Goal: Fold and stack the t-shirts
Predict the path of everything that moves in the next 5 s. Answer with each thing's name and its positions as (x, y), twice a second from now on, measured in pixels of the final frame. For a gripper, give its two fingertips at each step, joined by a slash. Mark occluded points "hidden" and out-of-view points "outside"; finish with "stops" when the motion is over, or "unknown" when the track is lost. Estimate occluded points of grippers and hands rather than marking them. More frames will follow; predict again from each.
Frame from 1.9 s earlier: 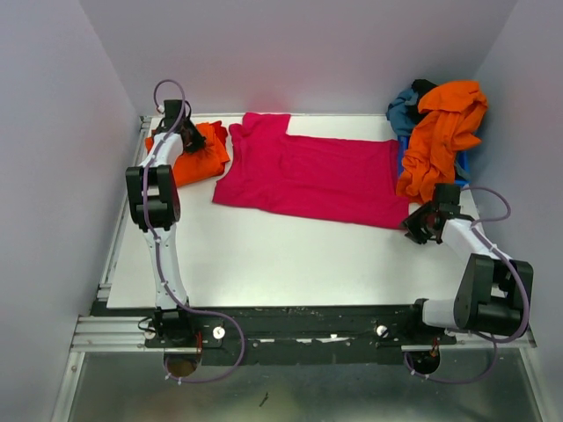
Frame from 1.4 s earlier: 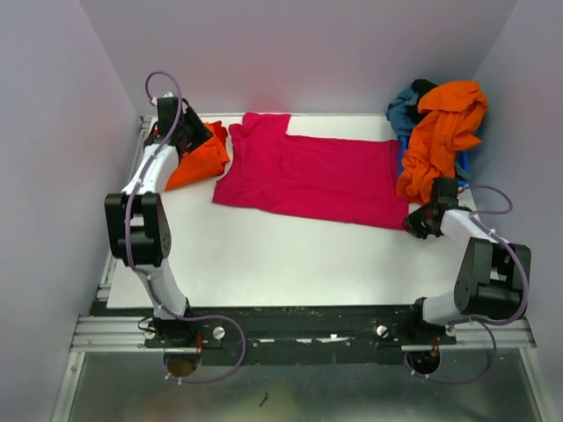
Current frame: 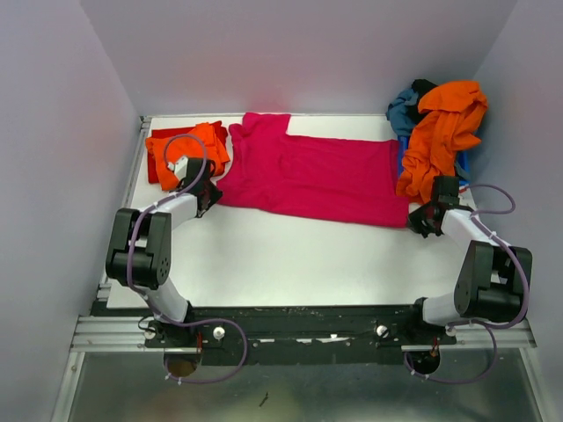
magenta t-shirt: (304, 173) (304, 173) (304, 173) (304, 173) (304, 173) (305, 174) (306, 175) (302, 190) (299, 203) stops
robot's left gripper: (212, 200)/(218, 194) (205, 195)/(210, 190) (211, 205)/(217, 200) (209, 203)/(215, 198) (213, 201)/(219, 195) (217, 195)/(217, 195) (207, 181)/(207, 181) (191, 195)/(191, 195) (192, 250)/(193, 249) (183, 223)/(202, 206) (202, 197)/(216, 187)
robot's right gripper: (409, 225)/(409, 225) (409, 226)/(409, 226) (409, 226)/(409, 226) (409, 225)/(409, 225) (409, 225)/(409, 225) (409, 225)/(409, 225) (416, 208)/(416, 208) (421, 220)/(421, 220) (406, 250)/(412, 259) (402, 213)/(410, 221) (391, 203)/(397, 207)

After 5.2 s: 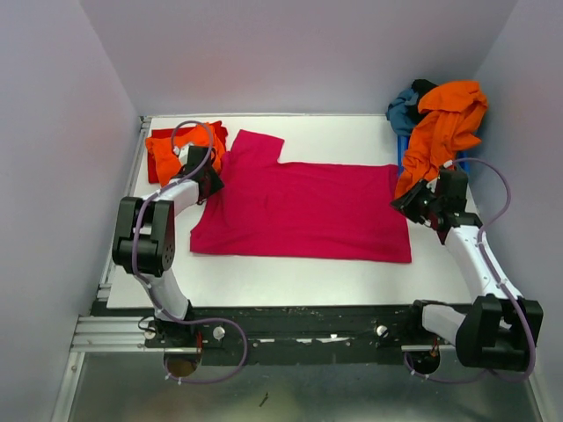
robot's left gripper: (206, 193)/(218, 185) (206, 194)/(214, 188) (199, 202)/(209, 195) (196, 185)/(210, 175) (224, 133)/(238, 126) (232, 136)/(245, 129) (232, 142)/(241, 137) (241, 139)/(241, 139) (238, 135)/(238, 135) (237, 125)/(237, 125) (236, 125)/(236, 125)
robot's right gripper: (391, 203)/(396, 207) (394, 193)/(397, 196) (407, 194)/(408, 195) (405, 192)/(408, 195) (388, 160)/(391, 162) (387, 156)/(391, 157) (388, 162)/(394, 164) (392, 163)/(399, 165) (392, 160)/(399, 162) (391, 166)/(399, 167) (396, 168)/(396, 168)

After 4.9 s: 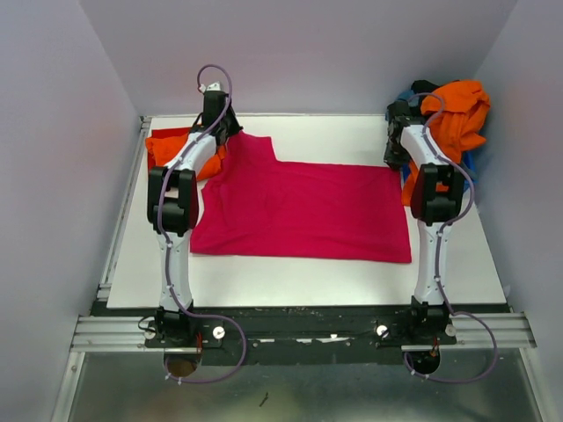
magenta t-shirt: (298, 205) (298, 205) (298, 205) (298, 205) (298, 205) (298, 205) (297, 207) (298, 211) (298, 218) stops
robot's left gripper: (236, 125)/(236, 125) (235, 121)/(235, 121) (235, 120)/(235, 120) (235, 121)/(235, 121) (235, 121)/(235, 121) (234, 124)/(234, 124) (231, 134)/(231, 134) (227, 149)/(227, 149) (218, 163)/(218, 163) (212, 188)/(212, 188) (213, 213)/(213, 213)
robot's right gripper: (395, 168)/(395, 168) (396, 158)/(400, 159) (391, 162)/(397, 163) (391, 166)/(400, 167) (394, 169)/(394, 169) (398, 162)/(398, 162) (397, 182)/(397, 182) (400, 186)/(400, 186) (402, 195)/(402, 195) (404, 206)/(404, 206) (405, 211)/(405, 211)

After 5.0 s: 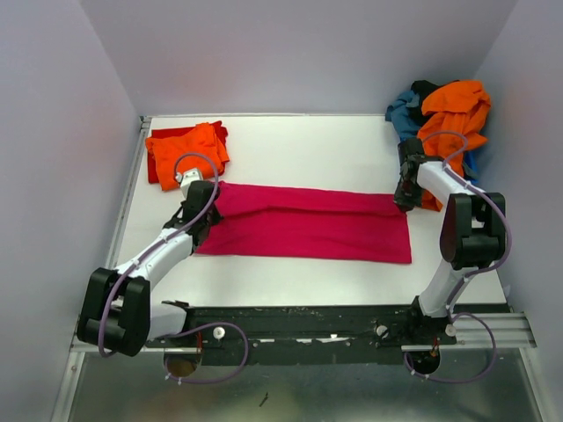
robot's left gripper: (213, 213)/(213, 213) (216, 227)/(216, 227) (200, 218)/(216, 209) (198, 205)/(212, 195) (209, 188)/(219, 181) (212, 186)/(213, 186) (207, 190)/(207, 190) stops
robot's right gripper: (405, 211)/(405, 211) (405, 210)/(405, 210) (389, 184)/(399, 187) (351, 188)/(351, 188) (287, 187)/(294, 187) (252, 184)/(259, 184) (242, 187)/(250, 187) (241, 194)/(242, 194) (250, 206)/(252, 206) (241, 186)/(246, 186) (242, 192)/(248, 191)

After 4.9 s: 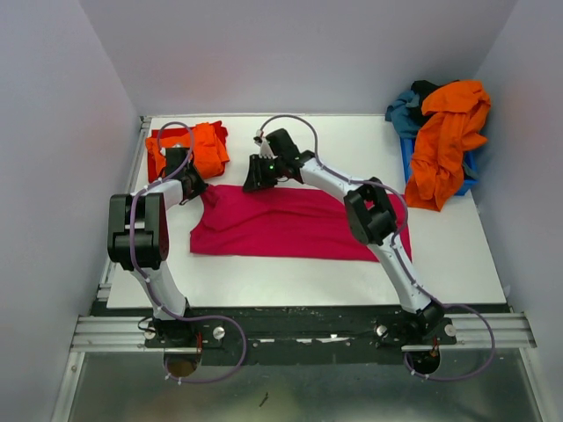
robot's left gripper: (205, 189)/(205, 189) (205, 189)/(205, 189) (205, 189)/(205, 189) (205, 189)/(205, 189) (205, 189)/(205, 189) (195, 189)/(207, 181) (203, 191)/(207, 189) (213, 191)/(215, 190) (225, 198)/(225, 198) stops
robot's right gripper: (241, 191)/(248, 191) (240, 196)/(245, 195) (247, 204)/(247, 204) (257, 213)/(257, 213) (267, 234)/(274, 233) (240, 206)/(251, 203) (227, 214)/(236, 211) (225, 215)/(234, 211) (225, 219)/(233, 215) (234, 238)/(240, 236) (237, 258)/(242, 253)

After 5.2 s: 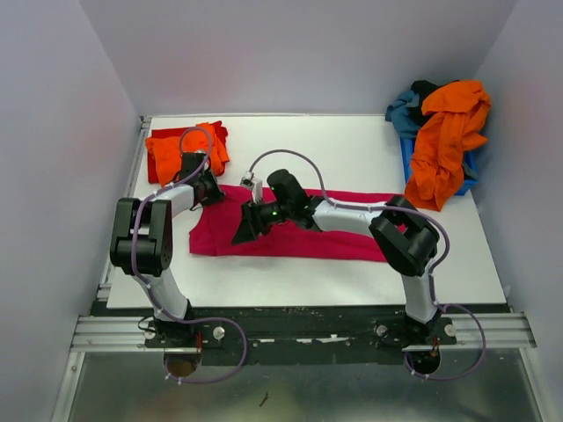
magenta t-shirt: (300, 223) (300, 223) (300, 223) (301, 225) (302, 227) (316, 237) (329, 237) stops
robot's left gripper: (223, 198)/(223, 198) (217, 189)/(218, 189) (217, 208)/(217, 208) (223, 203)/(223, 203) (248, 191)/(248, 191) (292, 174)/(292, 174) (322, 163)/(322, 163) (315, 163)/(319, 163) (271, 181)/(284, 177) (262, 191)/(275, 186) (277, 173)/(284, 169)
robot's right gripper: (232, 244)/(239, 238) (289, 224)/(289, 224) (349, 240)/(349, 240) (353, 251)/(353, 251) (330, 260)/(330, 260) (300, 271)/(300, 271) (332, 206)/(339, 207) (342, 168)/(351, 172) (340, 168)/(349, 172) (340, 173)/(342, 174) (339, 159)/(339, 159)

